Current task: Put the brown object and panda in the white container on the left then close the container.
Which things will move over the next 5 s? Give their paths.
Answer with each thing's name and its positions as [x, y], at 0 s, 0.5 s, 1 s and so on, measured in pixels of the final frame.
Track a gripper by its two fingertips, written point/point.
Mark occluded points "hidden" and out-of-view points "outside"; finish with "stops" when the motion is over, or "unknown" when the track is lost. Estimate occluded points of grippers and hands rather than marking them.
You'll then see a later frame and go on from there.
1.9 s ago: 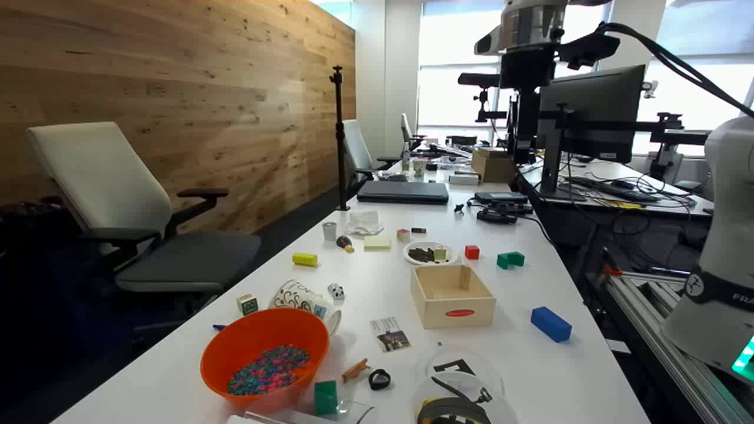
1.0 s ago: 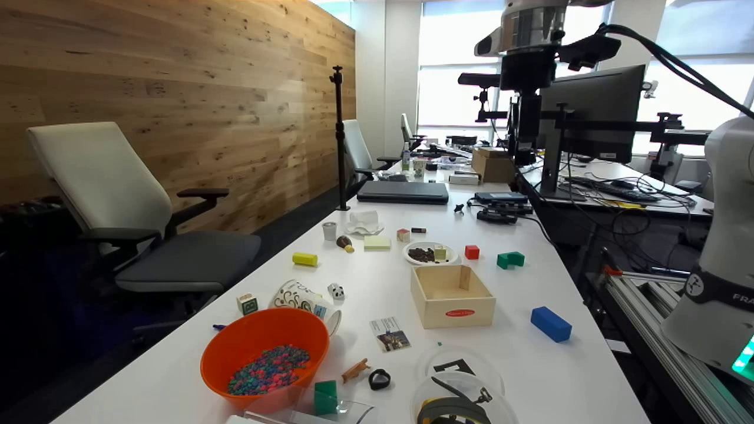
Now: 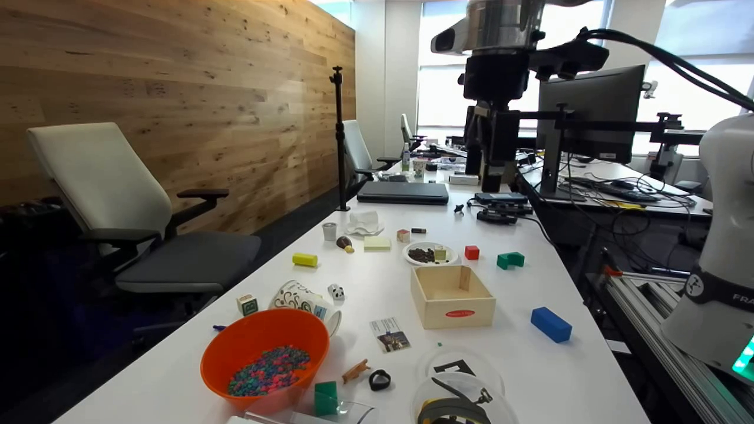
gripper: [471, 173]/[486, 190] [463, 188]/[479, 205] [421, 235]/[431, 259] [391, 273]/[401, 303] [361, 298]/[386, 335] [342, 301]/[370, 338] [341, 307]/[371, 344] [351, 323]/[380, 360] [352, 343]/[381, 381] [352, 357]/[368, 379] [348, 356]/[365, 380]

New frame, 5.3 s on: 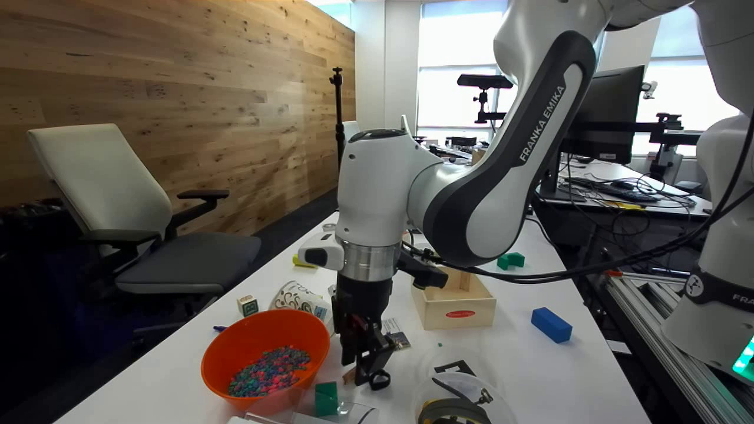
small brown toy: [355, 372] [353, 369] [352, 365] [360, 380] [347, 404] hidden hidden hidden hidden hidden hidden
gripper: [348, 362]/[361, 381] [346, 370]/[350, 376] [348, 364]/[353, 369] [354, 371]/[361, 377] [348, 405]/[355, 412] [318, 411]/[325, 418] [304, 418]/outside [282, 331]/[314, 373] [305, 245]/[319, 278] [337, 233]/[335, 260] [353, 255]/[341, 281]

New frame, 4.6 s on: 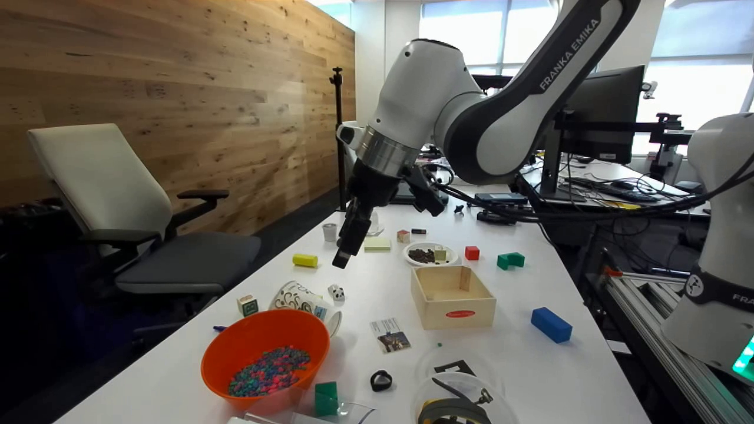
gripper: [342, 238]/[337, 264] [354, 258]/[340, 282] [354, 257]/[330, 271] [360, 252]/[332, 261] [362, 256]/[332, 264] [362, 256]/[330, 263] [360, 262]/[326, 268] [358, 267]/[324, 274] [350, 274]/[325, 280] [350, 278]/[325, 284] [343, 285]/[332, 289]

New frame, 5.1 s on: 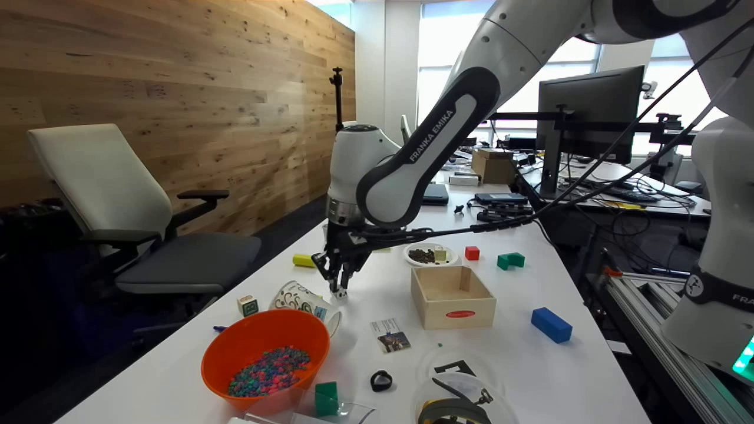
toy panda: [338, 292] [338, 292] [338, 292] [347, 281] [355, 270] [363, 261] [371, 274] [379, 287] [382, 312] [364, 356] [332, 397]
gripper: [342, 286]/[332, 289] [342, 287]/[332, 290] [342, 290]/[333, 293] [334, 283]/[324, 286] [341, 256]/[332, 260] [367, 260]/[360, 266] [380, 269]/[375, 274] [381, 280]/[377, 287] [383, 306]/[382, 314] [373, 352]/[373, 363] [332, 391]/[331, 405]

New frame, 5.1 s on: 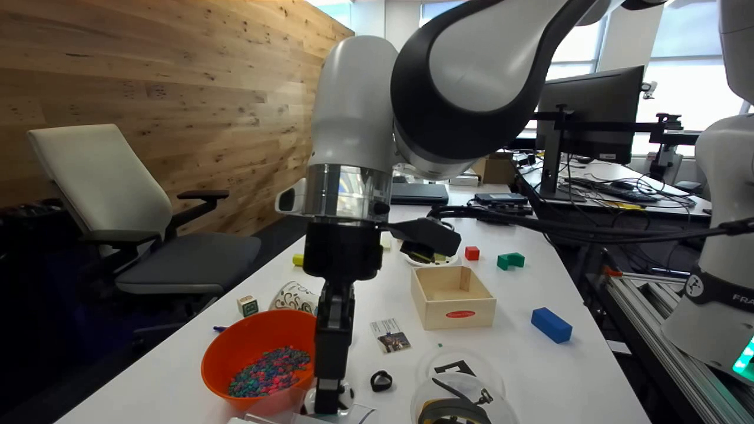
toy panda: [328, 402] [306, 410] hidden hidden hidden hidden hidden hidden hidden hidden hidden
gripper: [329, 394]/[328, 408] [306, 406]/[304, 421] [310, 422]/outside [310, 381]/outside [325, 358]/[315, 392] [348, 360]/[338, 388] [353, 375]/[338, 398] [352, 386]/[335, 408] [349, 404]/[337, 420] [345, 414]/[340, 422] [328, 418]/[326, 421]

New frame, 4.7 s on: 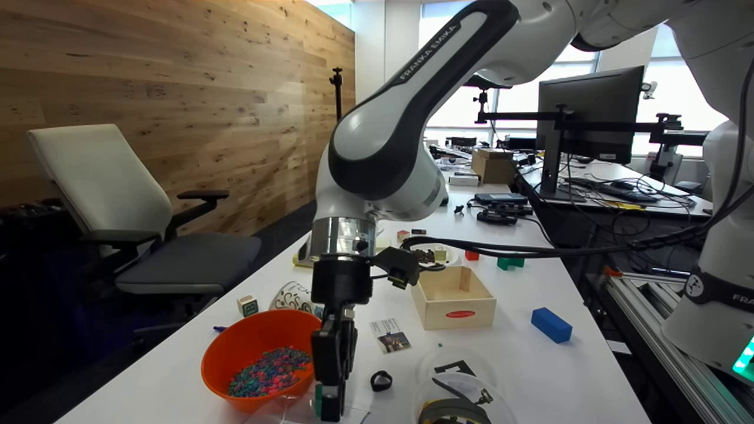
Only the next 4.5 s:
clear lid of white container: [309, 413] [314, 416] [319, 419] [328, 422] hidden hidden hidden hidden hidden hidden
gripper: [337, 415]/[334, 419] [324, 418]/[322, 421] [319, 423]/outside outside [315, 411]/outside [315, 337]/[331, 388] [352, 254]/[350, 289] [405, 185]/[404, 211] [405, 175]/[404, 190] [405, 176]/[404, 191]

